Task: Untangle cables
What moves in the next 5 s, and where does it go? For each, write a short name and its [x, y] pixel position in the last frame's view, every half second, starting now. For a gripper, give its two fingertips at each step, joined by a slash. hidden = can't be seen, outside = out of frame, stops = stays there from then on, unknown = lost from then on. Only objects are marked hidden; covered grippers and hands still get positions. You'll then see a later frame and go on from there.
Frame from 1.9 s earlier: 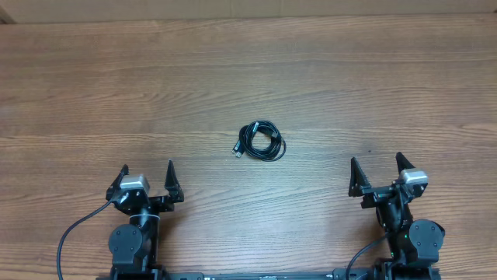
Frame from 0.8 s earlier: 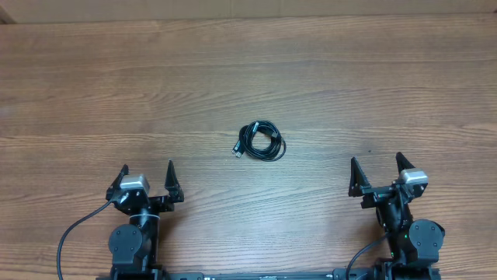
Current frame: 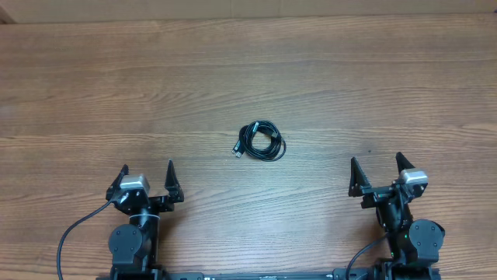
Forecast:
robot's left gripper: [128, 166]/[169, 162] [128, 166]/[169, 162] [137, 172]/[177, 170] [108, 131]/[158, 127] [166, 96]/[210, 97] [216, 115]/[252, 118] [219, 135]/[250, 137] [229, 134]/[257, 136] [238, 133]/[251, 135] [244, 136]/[245, 136] [252, 126]/[253, 126]
robot's right gripper: [354, 159]/[394, 154] [348, 162]/[388, 153] [330, 180]/[363, 162] [350, 147]/[389, 132] [323, 115]/[349, 108] [336, 119]/[370, 118] [338, 119]/[373, 119] [338, 120]/[373, 120] [339, 121]/[373, 121] [339, 121]/[374, 121] [348, 118]/[367, 118]

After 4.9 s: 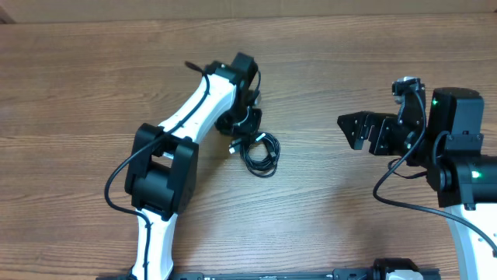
black cable bundle: [259, 153] [277, 114] [287, 101] [276, 94] [270, 91] [278, 87] [300, 64] [275, 82] [267, 94] stops
robot's left gripper: [249, 136]/[249, 136] [273, 87]/[273, 87] [278, 88]/[278, 88] [265, 78]/[265, 78] [258, 77]/[258, 77] [254, 84]/[254, 84] [163, 75]/[163, 75] [198, 81]/[199, 81] [213, 82]/[235, 100] [238, 71]/[251, 95] [256, 88]/[257, 89]
robot's right gripper: [341, 120]/[373, 120] [337, 111]/[359, 108] [292, 139]/[311, 109] [276, 143]/[292, 110] [277, 117]/[297, 85] [286, 94]/[286, 93] [348, 69]/[348, 69] [287, 95]/[287, 95] [290, 95]/[290, 95] [290, 97]/[290, 97] [291, 100]/[291, 100]

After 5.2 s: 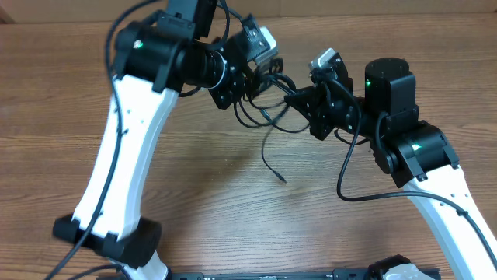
black cable bundle: [265, 96] [217, 93] [228, 92] [248, 95] [251, 103] [245, 102] [215, 101] [235, 106] [259, 114] [271, 115] [248, 125]
robot's left gripper: [252, 79]/[253, 81] [191, 88]/[193, 90] [208, 74]/[210, 75] [231, 81]/[232, 82] [234, 95]/[235, 96] [221, 92]/[223, 93] [184, 92]/[185, 92] [215, 93]/[216, 94] [242, 102]/[243, 103] [251, 105]/[252, 105] [227, 120]/[227, 120]
robot's right gripper: [290, 96]/[290, 96] [299, 87]/[299, 87] [288, 92]/[322, 65] [264, 121]/[284, 88] [273, 98]/[273, 98] [315, 73]/[315, 73] [349, 60]/[349, 60] [283, 96]/[309, 64] [286, 88]/[309, 59] [321, 59]/[322, 59] [436, 30]/[436, 30]

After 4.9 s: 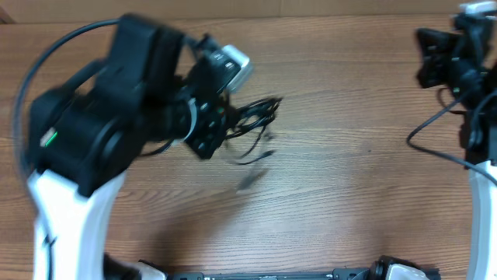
black cable bundle: [249, 124] [242, 126] [240, 143] [240, 154] [240, 154] [256, 102] [275, 78] [289, 80] [330, 87] [324, 103] [334, 96]
robot's left gripper: [234, 117]/[234, 118] [225, 102]/[228, 104] [210, 60]/[256, 83] [147, 54]/[208, 63] [135, 62]/[197, 69] [133, 63]/[194, 70] [133, 66]/[194, 75] [226, 82]/[250, 136] [252, 68]/[269, 115] [290, 46]/[302, 99] [292, 53]/[301, 93]
robot's right gripper: [425, 31]/[425, 31] [375, 37]/[377, 36] [310, 78]/[343, 62] [257, 148]/[276, 125] [267, 153]/[272, 147] [262, 110]/[262, 110] [297, 1]/[297, 1] [304, 5]/[304, 5] [370, 7]/[370, 7] [369, 12]/[369, 12] [371, 12]/[371, 12]

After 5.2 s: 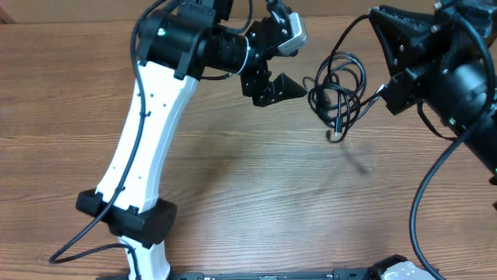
black cable bundle: [340, 92] [340, 97] [342, 96] [342, 96] [350, 91] [345, 103] [319, 107] [285, 101] [250, 95] [58, 191] [116, 159]
robot's left gripper: [298, 55]/[306, 91] [310, 56]/[313, 87] [314, 59]/[317, 91] [321, 74]/[322, 99] [331, 90]/[333, 115] [338, 104]/[338, 104] [240, 104]/[240, 104] [182, 129]/[182, 129] [110, 125]/[110, 125] [11, 155]/[12, 154] [134, 66]/[134, 66]
robot's right gripper: [376, 13]/[376, 13] [382, 15]/[382, 15] [388, 12]/[388, 12] outside outside outside outside outside outside outside outside

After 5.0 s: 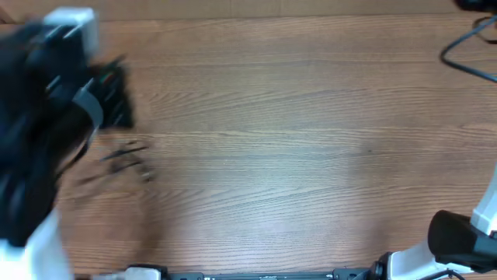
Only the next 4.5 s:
black cable bundle: [116, 159] [251, 131] [255, 158] [254, 160] [254, 160] [253, 162] stops
robot's left gripper: [134, 66]/[134, 66] [236, 45]/[237, 45] [189, 26]/[242, 43] [106, 34]/[177, 42] [90, 51]/[162, 54] [90, 54]/[162, 58] [92, 57]/[163, 61] [102, 58]/[170, 62] [102, 63]/[170, 68] [103, 75]/[170, 80]
robot's right gripper: outside outside outside [281, 61]/[310, 63] [244, 117]/[272, 113] [258, 158]/[282, 153] [247, 140]/[273, 134] [237, 151]/[261, 144] [242, 159]/[265, 152] [240, 158]/[264, 151]

